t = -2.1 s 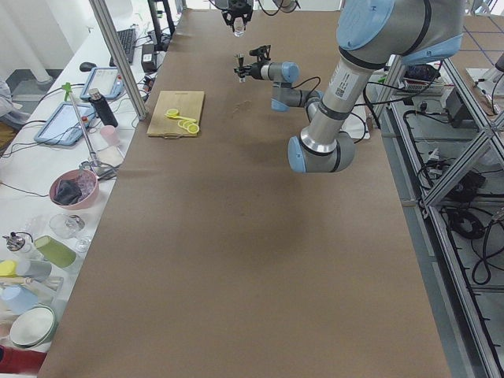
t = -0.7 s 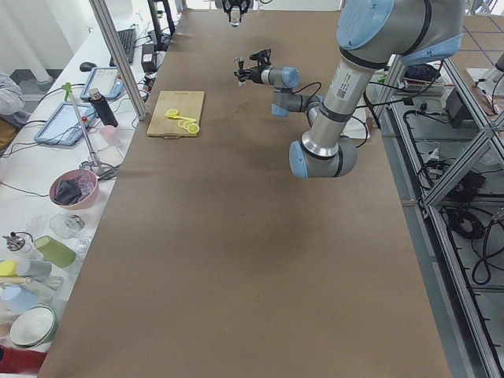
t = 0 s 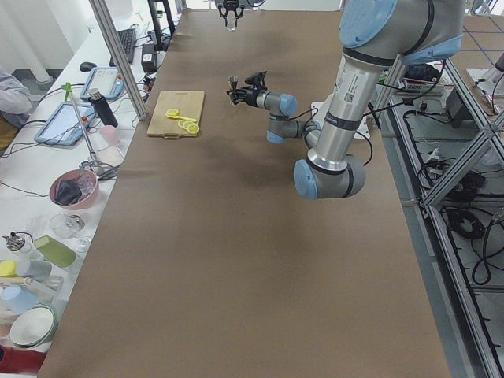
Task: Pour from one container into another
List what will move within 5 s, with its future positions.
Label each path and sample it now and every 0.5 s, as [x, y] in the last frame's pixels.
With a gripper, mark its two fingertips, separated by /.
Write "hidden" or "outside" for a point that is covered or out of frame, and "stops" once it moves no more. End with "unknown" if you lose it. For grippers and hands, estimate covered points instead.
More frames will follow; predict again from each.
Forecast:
small clear glass cup: [231, 22] [227, 23] [226, 29] [225, 32] [224, 36] [223, 45] [222, 55] [221, 66] [221, 69] stops
steel jigger: [234, 91] [231, 103] [231, 126] [230, 142] [229, 156] [231, 166] [233, 175] [236, 184] [241, 190] [245, 194] [244, 195]
robot's left gripper: [229, 91]/[231, 89] [226, 103]/[229, 102] [225, 124]/[228, 123] [224, 146]/[227, 144] [222, 157]/[224, 154] [224, 169]/[226, 167] [225, 176]/[228, 174] [227, 185]/[229, 182] [239, 194]/[241, 191] [239, 197]/[241, 193] [237, 199]/[238, 195]
robot's right gripper: [237, 31]/[228, 31] [232, 30]/[224, 30] [230, 35]/[222, 35] [231, 41]/[223, 41] [231, 43]/[223, 43] [226, 51]/[218, 50] [226, 62]/[218, 61] [225, 71]/[217, 70] [227, 76]/[219, 75] stops

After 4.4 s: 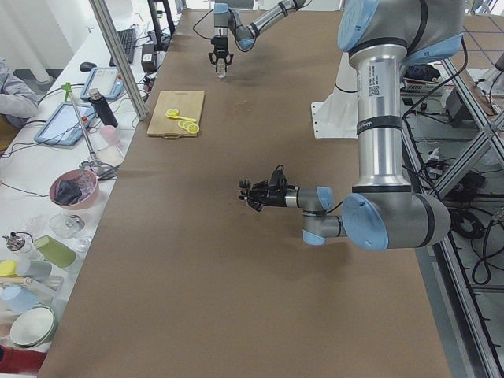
steel jigger: [246, 194] [244, 195] [243, 196] [243, 196] [244, 197] [244, 198] [244, 198] [243, 199] [237, 200] [230, 200] [224, 201]
robot's left gripper: [240, 197]/[241, 193] [237, 199]/[238, 195] [235, 200]/[236, 196] [236, 201]/[236, 197] [237, 202]/[237, 198] [237, 202]/[237, 198] [238, 202]/[238, 198] [237, 203]/[237, 199] [231, 203]/[231, 199] [221, 207]/[221, 203] [217, 207]/[216, 202]
robot's right gripper: [227, 76]/[219, 76] [228, 77]/[220, 77] [228, 78]/[220, 78] [231, 76]/[216, 75] [225, 63]/[209, 62] [222, 44]/[208, 42] [221, 32]/[212, 27] [225, 16]/[221, 10] [234, 8]/[234, 2] [247, 6]/[250, 0] [253, 10]/[256, 3]

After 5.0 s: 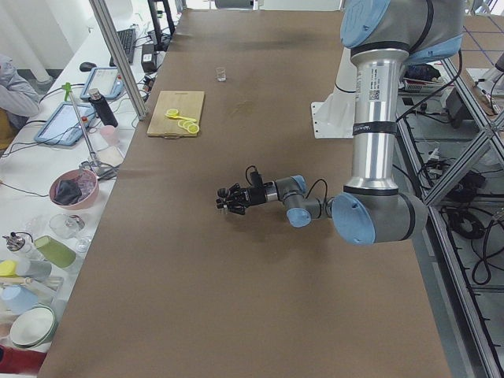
robot's left gripper: [217, 206]/[216, 202] [217, 206]/[216, 202] [217, 205]/[217, 201] [222, 209]/[220, 191] [234, 205]/[233, 187] [241, 191]/[240, 172] [257, 169]/[258, 152] [268, 158]/[277, 146] [256, 167]/[267, 154] [241, 173]/[252, 157] [230, 178]/[237, 159]

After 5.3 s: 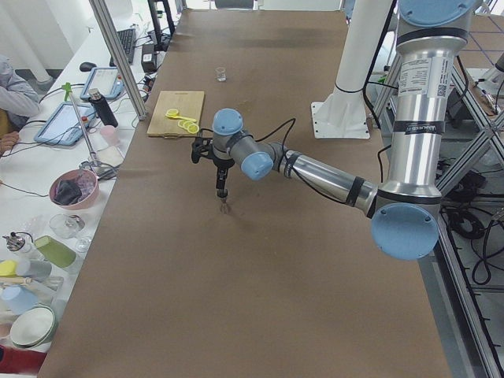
robot's left gripper: [220, 189]/[224, 168] [205, 229]/[215, 206] [212, 264]/[220, 237] [219, 283]/[225, 254] [228, 288]/[231, 258] stops

